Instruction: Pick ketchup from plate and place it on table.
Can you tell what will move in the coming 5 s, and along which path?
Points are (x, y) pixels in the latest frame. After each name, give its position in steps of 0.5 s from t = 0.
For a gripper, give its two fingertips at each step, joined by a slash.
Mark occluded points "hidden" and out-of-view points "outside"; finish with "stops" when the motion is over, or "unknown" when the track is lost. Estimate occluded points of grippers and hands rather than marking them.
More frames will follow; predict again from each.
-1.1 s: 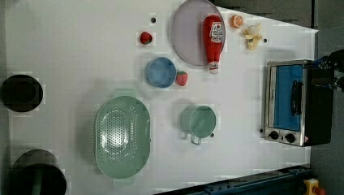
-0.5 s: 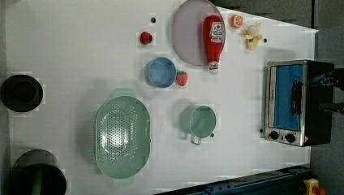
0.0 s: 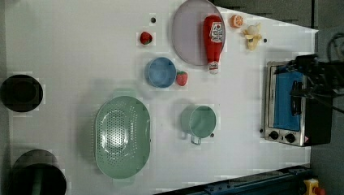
red plush ketchup bottle: (214, 42) (214, 42) (214, 42) (214, 42) (214, 42) (213, 43) (213, 43) (220, 57) (223, 75) (226, 94) (228, 111)
black two-finger gripper: (275, 73)/(290, 93) (247, 65)/(264, 81) (230, 56)/(247, 67) (217, 50)/(234, 57) (212, 40)/(229, 45) (208, 33)/(221, 37) (209, 33)/(222, 36) (216, 44)/(229, 49) (220, 63)/(232, 68) (223, 83)/(235, 88) (227, 100)/(239, 105)

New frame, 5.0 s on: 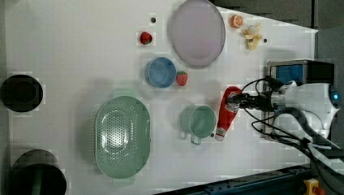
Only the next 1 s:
black two-finger gripper: (226, 100)/(238, 106) (234, 93)/(248, 100) (242, 85)/(257, 95)

